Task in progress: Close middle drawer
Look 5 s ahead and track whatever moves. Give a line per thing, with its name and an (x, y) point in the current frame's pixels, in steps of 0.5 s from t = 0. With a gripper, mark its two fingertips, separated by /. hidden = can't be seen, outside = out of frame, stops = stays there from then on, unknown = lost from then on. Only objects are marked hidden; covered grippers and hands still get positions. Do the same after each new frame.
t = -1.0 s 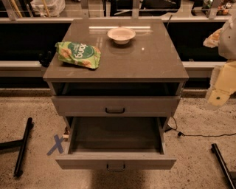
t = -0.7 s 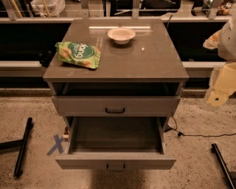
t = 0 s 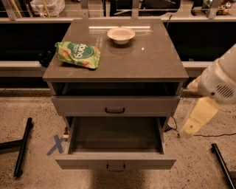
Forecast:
robot gripper: (184, 136)/(188, 88) (167, 162)/(175, 128) (162, 164)/(164, 159) (155, 171)/(156, 168) (149, 179)/(149, 176) (145, 182)/(145, 179) (141, 182)/(140, 179) (142, 183)/(141, 180) (141, 184)/(140, 181) (141, 181)/(140, 178) (145, 175)/(143, 172)

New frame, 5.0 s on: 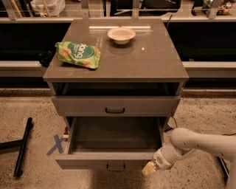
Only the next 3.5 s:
gray drawer with black handle: (116, 143) (116, 139) (116, 137) (116, 134) (116, 130) (116, 126) (117, 124) (117, 123)
robot gripper: (145, 175)/(143, 172) (145, 170)/(143, 168) (145, 171)/(143, 169) (146, 163)/(144, 161) (145, 154)/(144, 151) (144, 144)/(143, 142) (146, 140)/(145, 137) (149, 138)/(148, 135)

